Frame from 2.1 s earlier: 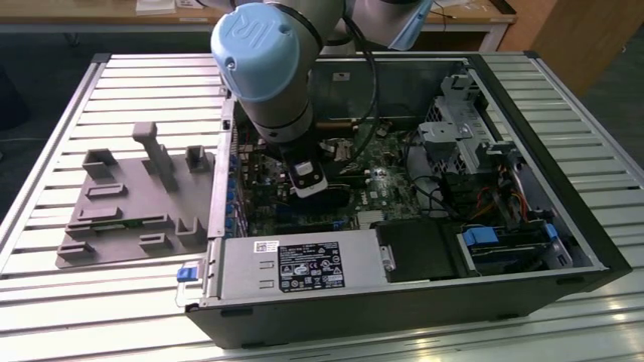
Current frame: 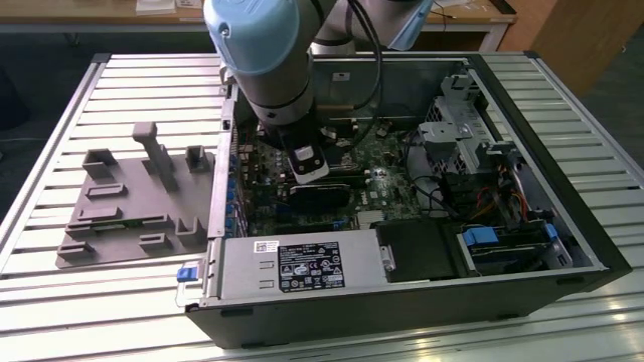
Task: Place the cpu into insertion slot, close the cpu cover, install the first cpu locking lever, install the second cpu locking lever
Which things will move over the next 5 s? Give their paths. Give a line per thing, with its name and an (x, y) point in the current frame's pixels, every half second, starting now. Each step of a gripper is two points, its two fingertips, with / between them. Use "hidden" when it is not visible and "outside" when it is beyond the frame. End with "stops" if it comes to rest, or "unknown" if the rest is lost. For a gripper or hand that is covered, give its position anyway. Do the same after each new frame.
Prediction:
gripper: (306, 162)/(306, 162) (308, 162)/(308, 162) (313, 164)/(313, 164) (319, 164)/(319, 164) (325, 164)/(324, 164) (327, 164)/(327, 164) (330, 162)/(330, 162) (332, 161)/(332, 161) stops

